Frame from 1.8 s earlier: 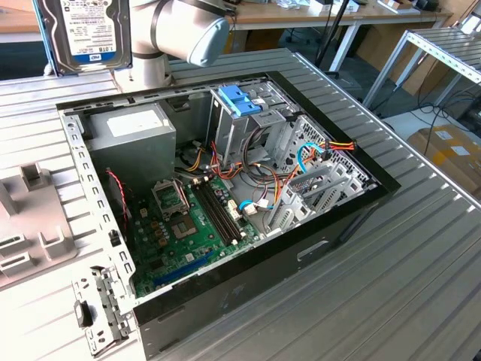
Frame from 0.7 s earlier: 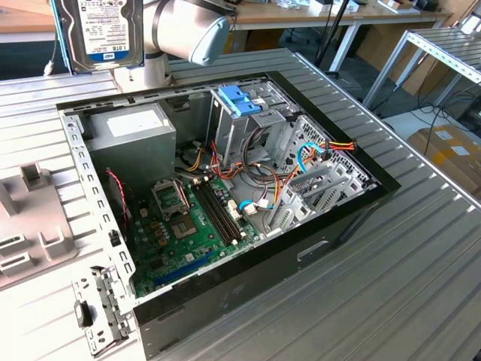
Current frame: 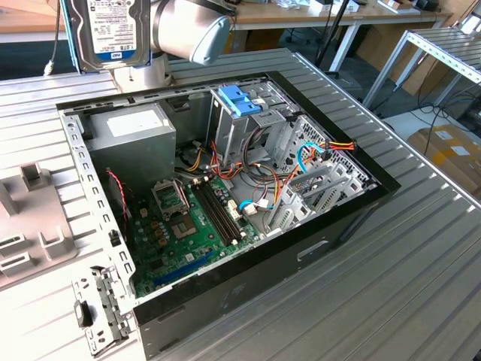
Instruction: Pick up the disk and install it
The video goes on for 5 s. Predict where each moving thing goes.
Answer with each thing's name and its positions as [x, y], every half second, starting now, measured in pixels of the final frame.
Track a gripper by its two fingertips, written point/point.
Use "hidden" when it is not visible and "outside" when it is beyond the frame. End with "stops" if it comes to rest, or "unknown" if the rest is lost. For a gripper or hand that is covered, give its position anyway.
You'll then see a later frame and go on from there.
hard disk in blue caddy: [107, 20] [113, 19] [118, 19] [123, 19] [127, 21] [132, 22] [136, 23] [140, 24] [144, 26] [147, 27] [151, 28]
gripper: outside outside outside outside outside outside/[123, 1] outside/[128, 3] outside/[132, 4] outside/[136, 5] outside/[140, 6] outside/[145, 7]

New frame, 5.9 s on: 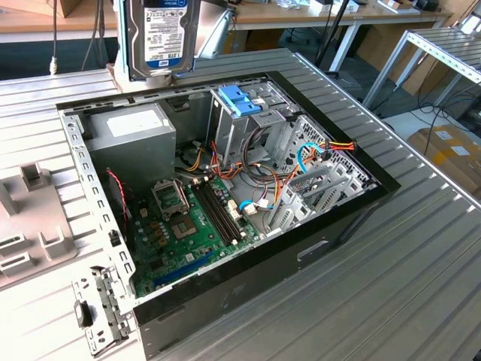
hard disk in blue caddy: [159, 29] [162, 30] [173, 32] [189, 34] [193, 35] [196, 35] [200, 36] [204, 37] [208, 37] [212, 38] [216, 39]
gripper: outside/[153, 9] outside/[157, 10] [163, 2]/[172, 12] [175, 4]/[184, 14] [178, 5]/[187, 15] [182, 5]/[191, 15] [186, 6]/[195, 16] [191, 7]/[200, 17] [195, 8]/[204, 18] [199, 8]/[208, 18] [203, 9]/[213, 19]

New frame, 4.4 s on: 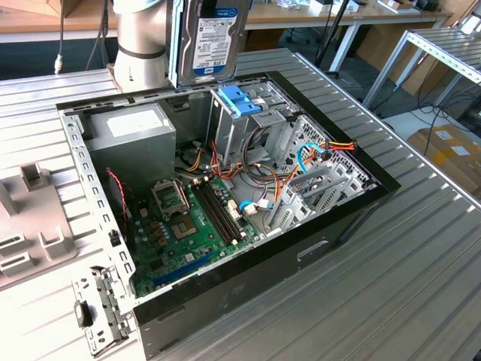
hard disk in blue caddy: [211, 38] [215, 38] [220, 39] [224, 40] [229, 40] [233, 41] [236, 41] [242, 42] [247, 42] [252, 45] [256, 49]
gripper: [197, 8]/[207, 18] [203, 9]/[212, 19] [207, 10]/[217, 20] [211, 10]/[221, 20] [215, 11]/[225, 21] [220, 12]/[231, 22] [224, 12]/[235, 22] [230, 13]/[240, 23] [236, 13]/[246, 23] [241, 14]/[252, 24] [246, 18]/[256, 28]

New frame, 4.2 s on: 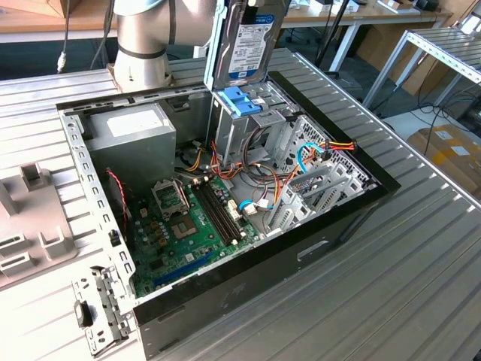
hard disk in blue caddy: [249, 42] [253, 46] [258, 50] [263, 55] [267, 59] [270, 62] [274, 66] [278, 70] [284, 75] [288, 79] [291, 82]
gripper: [238, 14]/[248, 23] [243, 15]/[253, 25] [248, 20]/[259, 30] [255, 26]/[266, 37] [259, 30]/[271, 41] [262, 33]/[274, 44] [267, 37]/[279, 48] [273, 43]/[285, 54] [277, 47]/[290, 59] [281, 50]/[294, 62] [285, 54]/[298, 66]

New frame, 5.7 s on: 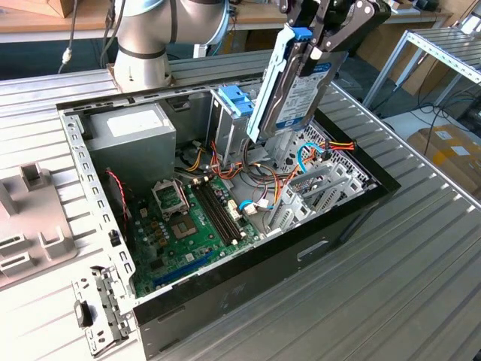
hard disk in blue caddy: [298, 89] [302, 94] [308, 101] [315, 108] [321, 116] [326, 122] [334, 127] [343, 131] [350, 130] [357, 129] [363, 128]
gripper: [290, 60]/[304, 72] [295, 65]/[309, 78] [304, 74]/[318, 87] [311, 81]/[325, 95] [316, 88]/[331, 102] [320, 92]/[335, 107] [329, 99]/[344, 114] [339, 102]/[355, 118] [348, 103]/[364, 119] [355, 103]/[370, 118] [361, 101]/[376, 116]

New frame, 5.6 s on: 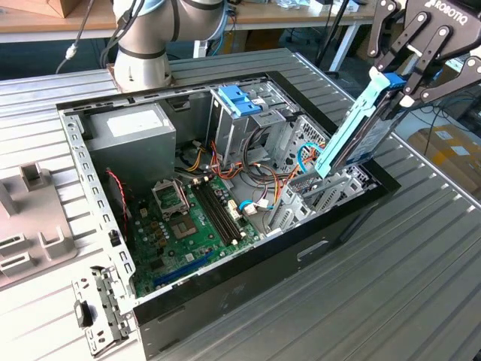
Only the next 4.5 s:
hard disk in blue caddy: [371, 126] [377, 125] [382, 124] [388, 122] [388, 122] [386, 122] [383, 124] [380, 125] [376, 127] [374, 128]
gripper: [371, 99]/[386, 113] [377, 97]/[393, 111] [382, 96]/[397, 110] [388, 94]/[403, 108] [388, 94]/[403, 107] [388, 94]/[403, 107] [387, 95]/[402, 108] [381, 98]/[396, 111] [375, 101]/[390, 114] [373, 102]/[389, 116]

